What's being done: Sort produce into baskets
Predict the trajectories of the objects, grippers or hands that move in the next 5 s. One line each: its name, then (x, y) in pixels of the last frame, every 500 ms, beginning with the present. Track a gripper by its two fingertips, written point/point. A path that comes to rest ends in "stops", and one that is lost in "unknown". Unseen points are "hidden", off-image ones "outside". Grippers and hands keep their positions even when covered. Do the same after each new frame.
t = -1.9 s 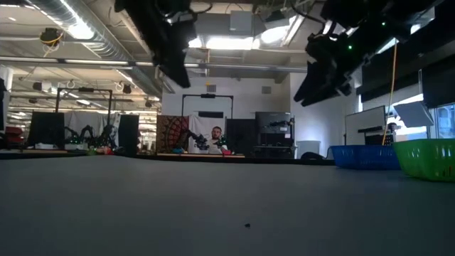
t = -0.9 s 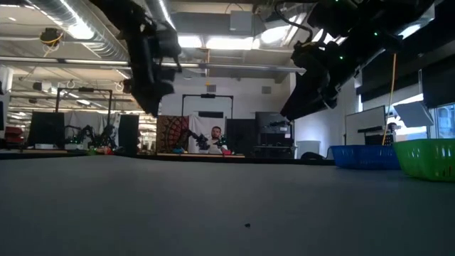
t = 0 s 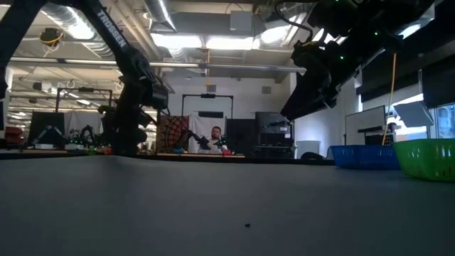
small red-orange fruit: (107, 151) (106, 151) (105, 152) (139, 131) (195, 95) (228, 64) (244, 37) (253, 21) (264, 30) (322, 57) (374, 84)
robot's left gripper: (109, 144)/(115, 151) (105, 151)/(110, 156) (107, 153)/(108, 154) (138, 136)/(139, 136) (198, 99)/(199, 98) (243, 45)/(242, 42) (252, 25)/(252, 22) (255, 21)/(255, 15) (241, 32)/(238, 18) (206, 43)/(203, 29) (191, 73)/(190, 63)
robot's right gripper: (282, 114)/(288, 118) (282, 114)/(288, 118) (282, 114)/(287, 119) (282, 114)/(287, 119) (258, 73)/(262, 85) (251, 50)/(254, 63) (250, 31)/(250, 39) (250, 28)/(249, 28) (257, 35)/(257, 35) (319, 63)/(319, 64) (388, 89)/(388, 90)

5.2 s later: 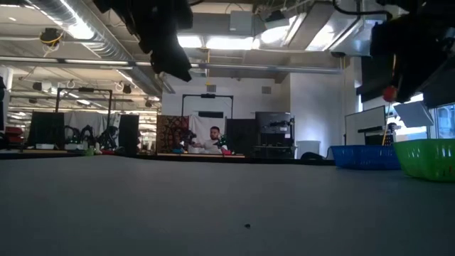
small red-orange fruit: (390, 94) (434, 129) hidden hidden hidden hidden hidden hidden hidden hidden hidden
robot's left gripper: (190, 80)/(190, 69) (186, 87)/(186, 76) (186, 87)/(186, 77) (189, 92)/(189, 80) (158, 88)/(166, 83) (125, 105)/(138, 109) (101, 124)/(114, 131) (98, 130)/(110, 139) (101, 125)/(111, 136) (97, 133)/(105, 145) (94, 134)/(99, 146)
robot's right gripper: (400, 98)/(400, 99) (449, 131)/(449, 131) (454, 144)/outside (429, 100)/(429, 116) (336, 58)/(336, 75) (330, 85)/(330, 96) (332, 87)/(331, 97) stops

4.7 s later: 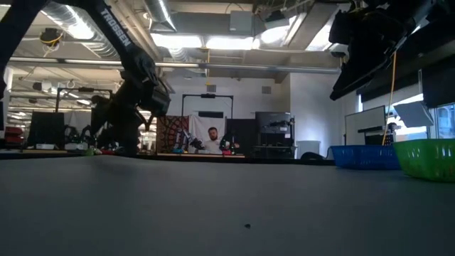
robot's left gripper: (92, 135)/(98, 147) (95, 134)/(100, 146) (101, 141)/(113, 151) (104, 148)/(112, 154) (104, 149)/(109, 153) (105, 148)/(111, 153) (120, 126)/(125, 130) (112, 125)/(119, 132) (98, 139)/(103, 148) (95, 143)/(99, 152) (98, 148)/(99, 150)
robot's right gripper: (333, 90)/(331, 98) (333, 89)/(331, 98) (333, 89)/(332, 98) (334, 90)/(332, 98) (334, 89)/(332, 98) (334, 89)/(332, 98) (334, 90)/(331, 98) (333, 88)/(329, 96) (328, 84)/(324, 92) stops

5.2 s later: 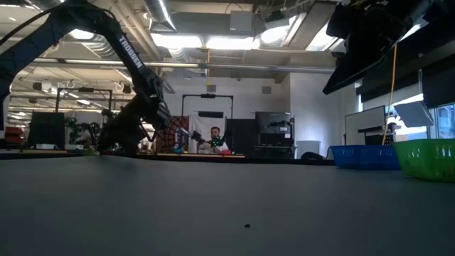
small white vegetable: (98, 150) (122, 131) (172, 92) (218, 53) (247, 27) (251, 23) (250, 24) (321, 58) (414, 115) hidden hidden
robot's left gripper: (99, 149)/(99, 149) (123, 128)/(123, 129) (169, 89)/(169, 89) (217, 50)/(217, 50) (247, 16)/(248, 15) (248, 15)/(249, 14) (245, 22)/(249, 12) (241, 26)/(245, 14) (240, 33)/(245, 23) (238, 37)/(244, 28) (238, 37)/(244, 28)
robot's right gripper: (328, 84)/(324, 92) (327, 84)/(323, 92) (318, 77)/(316, 92) (283, 51)/(280, 72) (255, 9)/(251, 33) (248, 11)/(247, 15) (250, 19)/(249, 21) (313, 58)/(312, 60) (431, 114)/(430, 115) (437, 136)/(438, 138) (405, 118)/(410, 130)

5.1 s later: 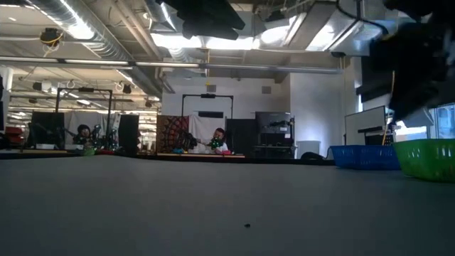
red chili pepper: (105, 152) (105, 152) (105, 152) (105, 152) (105, 152) (105, 152) (105, 152) (105, 153) (110, 151) (125, 135) (183, 94)
robot's left gripper: (238, 37)/(244, 28) (237, 45)/(243, 37) (234, 50)/(240, 42) (187, 89)/(192, 91) (145, 107)/(148, 113) (126, 124)/(128, 130) (109, 138)/(111, 145) (104, 151)/(105, 157) (106, 158)/(107, 159) (122, 138)/(123, 139) (183, 97)/(184, 97)
robot's right gripper: (390, 109)/(394, 123) (309, 4)/(304, 27) (289, 22)/(286, 41) (290, 38)/(288, 56) (294, 57)/(293, 72) (292, 76)/(292, 88) (292, 78)/(292, 88) (291, 79)/(292, 89) (292, 81)/(293, 90) (293, 83)/(294, 92) (285, 59)/(286, 77)

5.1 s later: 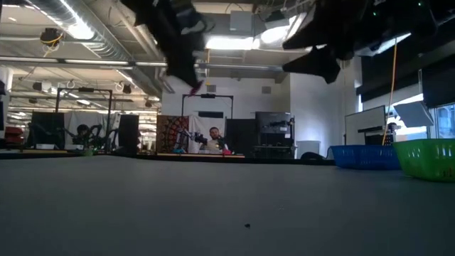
red chili pepper: (196, 87) (252, 35) (282, 23) (287, 26) (291, 46) (314, 79) (335, 105) (347, 123) (350, 132) hidden hidden
robot's left gripper: (197, 91)/(198, 90) (254, 39)/(254, 37) (289, 25)/(289, 22) (291, 28)/(292, 24) (262, 39)/(262, 25) (245, 72)/(246, 63) (247, 86)/(249, 78) (247, 89)/(249, 81) (247, 90)/(249, 81) (234, 90)/(237, 83) (175, 88)/(181, 90)
robot's right gripper: (282, 49)/(283, 70) (276, 43)/(281, 62) (270, 32)/(271, 47) (271, 39)/(271, 42) (276, 60)/(276, 62) (307, 91)/(307, 91) (335, 115)/(337, 114) (352, 136)/(353, 135) (350, 146)/(356, 144) (311, 108)/(317, 110) (290, 96)/(293, 100)

